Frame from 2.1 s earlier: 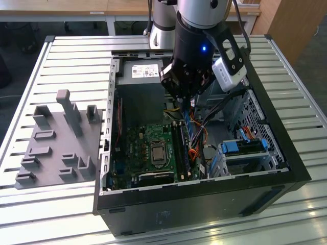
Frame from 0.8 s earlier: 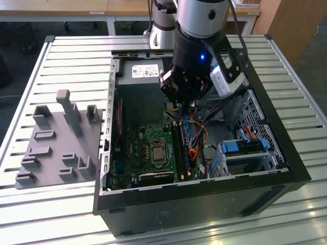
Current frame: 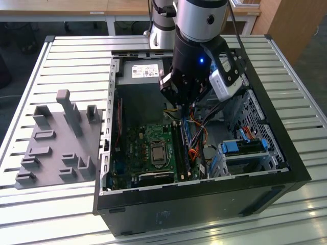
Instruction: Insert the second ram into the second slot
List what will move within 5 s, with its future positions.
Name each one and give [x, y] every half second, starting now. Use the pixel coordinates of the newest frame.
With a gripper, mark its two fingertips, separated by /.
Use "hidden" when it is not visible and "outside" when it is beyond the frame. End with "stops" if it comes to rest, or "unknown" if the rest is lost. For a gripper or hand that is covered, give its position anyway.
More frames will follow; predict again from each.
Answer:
blue RAM stick: [186, 126] [186, 128] [185, 129] [185, 130] [185, 130] [184, 131] [184, 132] [183, 133] stops
gripper: [181, 128]/[179, 128] [181, 129]/[179, 130] [181, 130]/[179, 131] [180, 132]/[179, 132] [180, 132]/[178, 133] [180, 134]/[178, 134] [179, 134]/[178, 135] [179, 135]/[178, 135] stops

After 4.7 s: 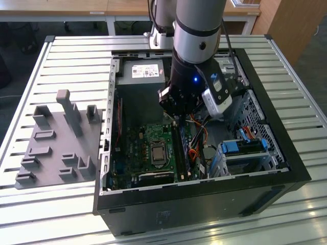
gripper: [179, 137]/[177, 137] [178, 138]/[177, 138] [178, 139]/[177, 139] [178, 139]/[177, 139] [178, 140]/[176, 140] [178, 140]/[176, 140] [178, 141]/[176, 141] [178, 142]/[176, 142] stops

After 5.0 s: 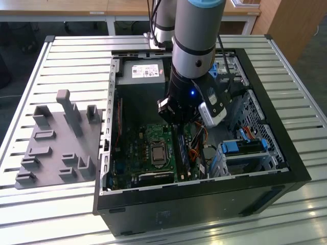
blue RAM stick: [181, 140] [181, 142] [181, 143] [180, 145] [180, 146] stops
gripper: [177, 144]/[175, 144] [177, 146]/[176, 146] [177, 148]/[176, 148] [177, 150]/[175, 150] [176, 152]/[175, 152] stops

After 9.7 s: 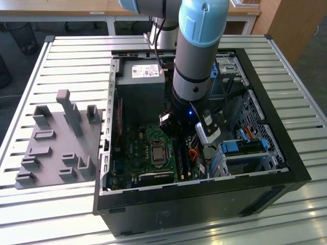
gripper: [178, 155]/[174, 155] [178, 155]/[174, 155] [179, 153]/[174, 153] [177, 153]/[176, 153] [176, 154]/[176, 154] [176, 155]/[176, 155] [176, 156]/[176, 156] [176, 153]/[176, 153] [177, 150]/[177, 150] [177, 148]/[177, 148] [178, 147]/[177, 147]

